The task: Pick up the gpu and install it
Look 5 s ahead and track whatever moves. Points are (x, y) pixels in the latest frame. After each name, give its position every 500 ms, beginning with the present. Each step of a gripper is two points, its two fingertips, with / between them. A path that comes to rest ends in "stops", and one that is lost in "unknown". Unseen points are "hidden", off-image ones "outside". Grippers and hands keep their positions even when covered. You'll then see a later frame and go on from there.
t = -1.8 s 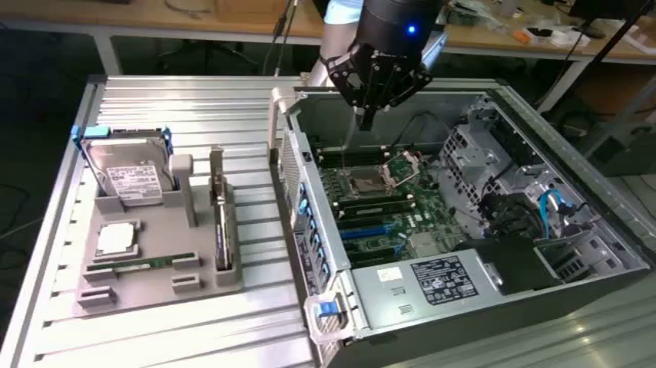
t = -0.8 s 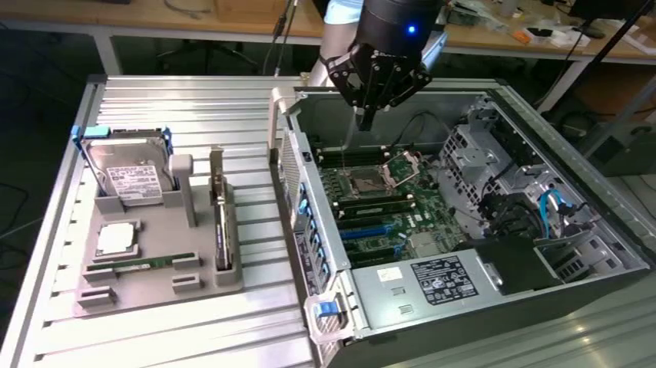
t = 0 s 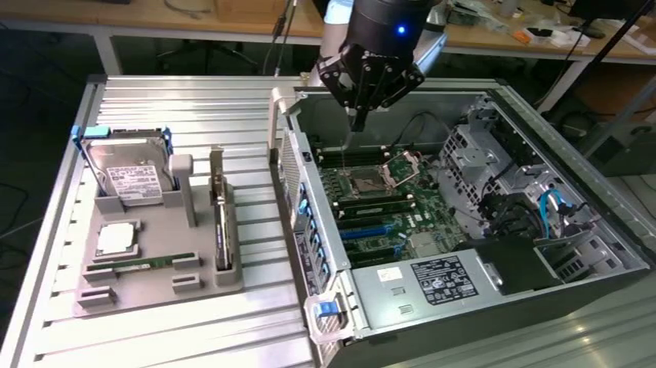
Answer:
gripper: (355, 126)/(355, 126) (348, 127)/(348, 127) (342, 128)/(342, 128) (340, 128)/(339, 128) (337, 129)/(337, 129) (334, 130)/(333, 130) (330, 131)/(330, 131) (327, 132)/(326, 132) (324, 133)/(323, 133) (324, 133)/(323, 133) (319, 133)/(318, 133)

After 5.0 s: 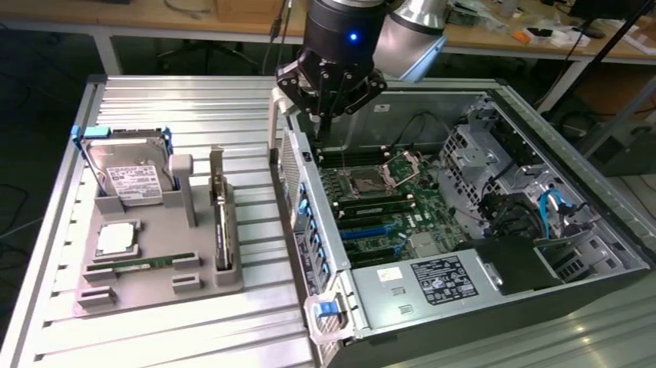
gripper: (319, 133)/(318, 133) (311, 133)/(310, 133) (303, 133)/(303, 133) (299, 133)/(299, 133) (292, 134)/(292, 134) (285, 134)/(285, 134) (276, 135)/(276, 135) (269, 135)/(269, 135) (264, 135)/(264, 135) (257, 136)/(256, 136) (245, 136)/(245, 136)

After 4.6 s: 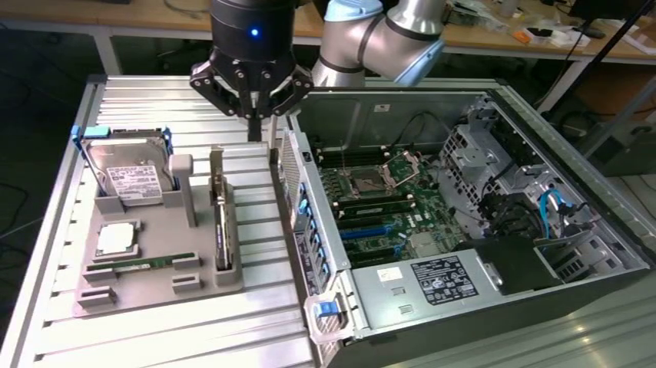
gripper: (254, 136)/(254, 136) (243, 136)/(242, 136) (232, 137)/(232, 137) (222, 137)/(221, 137) (222, 137)/(221, 137) (230, 137)/(212, 137) (236, 136)/(207, 137) stops

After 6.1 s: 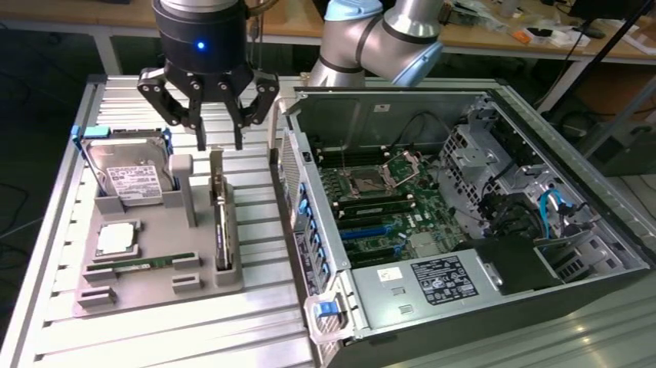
gripper: (237, 144)/(205, 145) (237, 153)/(205, 154) (236, 158)/(204, 159) (234, 165)/(203, 167) (234, 175)/(203, 176) (234, 182)/(203, 183) (233, 187)/(203, 189) (233, 194)/(203, 195) (233, 201)/(204, 203) (234, 207)/(204, 209) (234, 211)/(205, 213)

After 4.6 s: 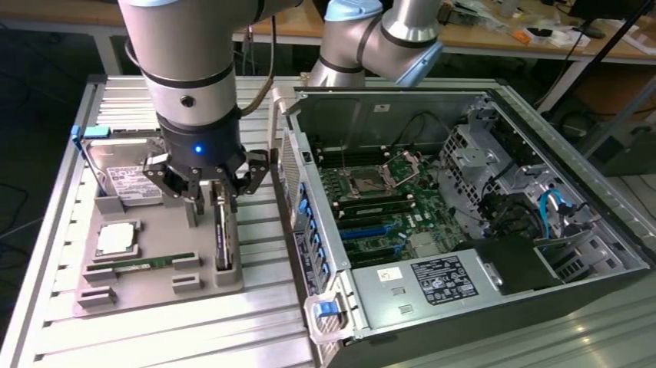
gripper: (234, 208)/(204, 210) (234, 212)/(205, 214) (234, 216)/(206, 218) (234, 220)/(207, 222) (235, 222)/(207, 224) (235, 223)/(207, 225) (235, 223)/(207, 225) (231, 223)/(211, 225) stops

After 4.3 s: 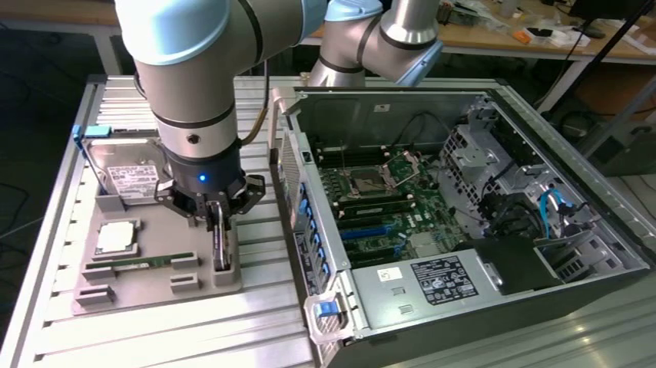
graphics card: (219, 224) (219, 224) (219, 224) (219, 224) (219, 224) (219, 224) (219, 224) (218, 222) (218, 218) (217, 214) (216, 210)
gripper: (227, 224)/(215, 225) (227, 224)/(215, 225) (227, 224)/(215, 225) (227, 224)/(215, 225) (227, 224)/(215, 225) (227, 224)/(215, 225) (227, 223)/(215, 224) (227, 221)/(214, 222) (227, 218)/(214, 219) (226, 211)/(213, 212) (226, 208)/(212, 209)

